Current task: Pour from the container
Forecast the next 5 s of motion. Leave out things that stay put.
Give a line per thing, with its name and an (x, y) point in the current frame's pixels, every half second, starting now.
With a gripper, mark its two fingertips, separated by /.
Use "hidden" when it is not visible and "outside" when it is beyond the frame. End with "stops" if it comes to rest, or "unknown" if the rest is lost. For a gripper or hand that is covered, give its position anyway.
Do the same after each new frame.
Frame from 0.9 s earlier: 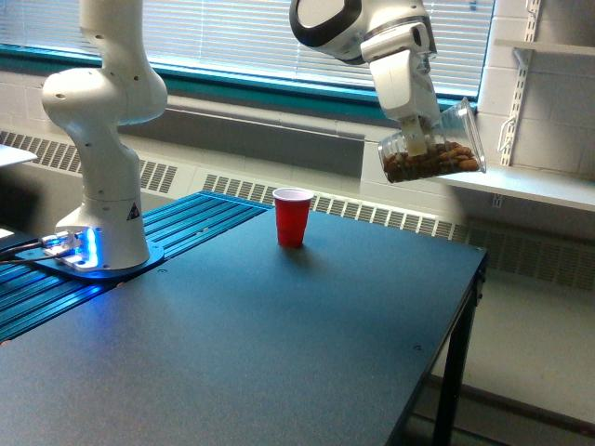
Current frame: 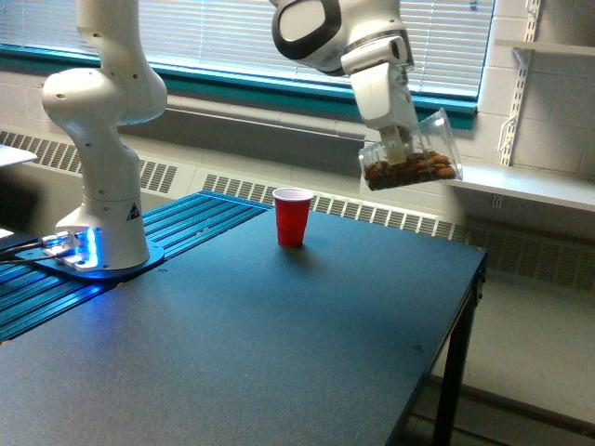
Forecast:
clear plastic container: (411, 155) (392, 152) (374, 149) (352, 145) (329, 144) (315, 138) (306, 128) (297, 125) (290, 129) (283, 134) (276, 141)
brown almonds: (409, 170) (391, 166) (374, 162) (352, 158) (330, 156) (314, 150) (304, 140) (295, 138) (286, 140) (278, 144) (269, 151)
gripper: (401, 169)/(402, 169) (375, 169)/(376, 169) (367, 161)/(367, 161) (350, 155)/(349, 155) (324, 155)/(323, 155) (308, 152)/(307, 152) (304, 138)/(302, 138) (296, 133)/(294, 134) (288, 136)/(286, 136) (282, 140)/(280, 140) (274, 147)/(271, 146)

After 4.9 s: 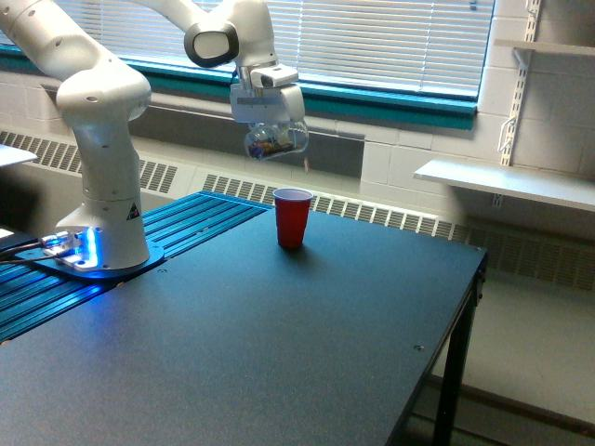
clear plastic container: (277, 138) (272, 149) (266, 162) (262, 173) (263, 177) (269, 179) (275, 181) (280, 180) (284, 176) (285, 173) (284, 170)
brown almonds: (271, 149) (265, 159) (260, 172) (256, 184) (258, 191) (265, 200) (272, 209) (277, 215) (280, 218) (283, 224) (286, 232)
gripper: (275, 145)/(273, 145) (270, 154)/(267, 154) (266, 168)/(263, 167) (258, 182)/(255, 181) (259, 185)/(257, 185) (259, 188)/(256, 188) (268, 189)/(265, 188) (276, 189)/(273, 189) (283, 184)/(280, 184) (281, 181)/(278, 181) (281, 176)/(278, 176)

